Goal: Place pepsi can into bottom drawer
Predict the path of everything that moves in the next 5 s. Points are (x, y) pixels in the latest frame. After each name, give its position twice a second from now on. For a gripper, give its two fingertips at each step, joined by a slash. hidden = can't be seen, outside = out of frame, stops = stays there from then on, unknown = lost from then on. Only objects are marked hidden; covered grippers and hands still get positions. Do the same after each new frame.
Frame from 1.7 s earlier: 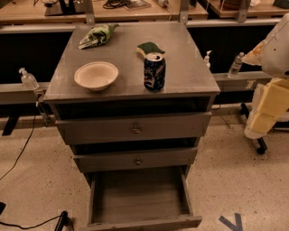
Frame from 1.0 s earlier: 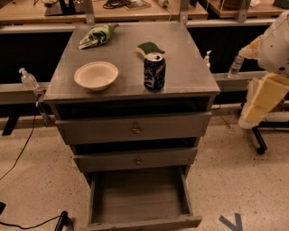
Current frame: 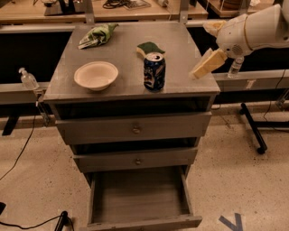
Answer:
blue pepsi can: (154, 72) (154, 72) (154, 72) (154, 72) (154, 72) (151, 71) (147, 69) (147, 70) (155, 76) (159, 79) (157, 91)
robot gripper with yellow fingers: (191, 76)/(204, 26) (190, 76)/(202, 27) (179, 81)/(192, 37) (164, 88)/(178, 49) (149, 92)/(165, 56) (143, 87)/(156, 59) (138, 81)/(147, 61) (137, 81)/(144, 63) (147, 89)/(152, 67) (152, 93)/(156, 69) (148, 105)/(154, 81)

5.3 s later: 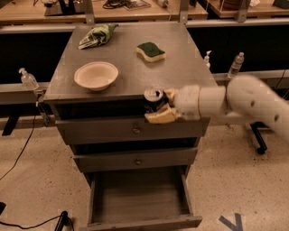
blue pepsi can: (156, 104) (159, 113) (161, 123) (169, 139) (173, 158) (174, 163) (181, 177) (178, 185) (175, 192) (165, 194) (154, 194)
robot gripper with yellow fingers: (146, 117)/(153, 94) (148, 126)/(155, 105) (150, 135)/(157, 115) (160, 151)/(166, 131) (164, 169)/(171, 151) (166, 173)/(172, 155) (174, 187)/(179, 170) (171, 194)/(175, 178) (168, 201)/(172, 185) (157, 204)/(162, 188) (148, 203)/(152, 188)

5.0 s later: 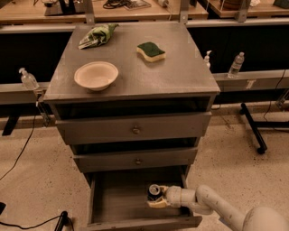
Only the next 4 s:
blue pepsi can: (154, 194) (150, 192) (145, 192) (142, 192) (141, 192) (140, 191) (133, 184) (132, 183) (131, 183)
robot gripper with yellow fingers: (148, 203)/(152, 188) (144, 202)/(147, 187) (140, 202)/(142, 187) (138, 202)/(139, 187) (136, 203)/(137, 187) (135, 202)/(136, 186) (139, 212)/(139, 177) (139, 212)/(140, 176) (140, 212)/(142, 176)

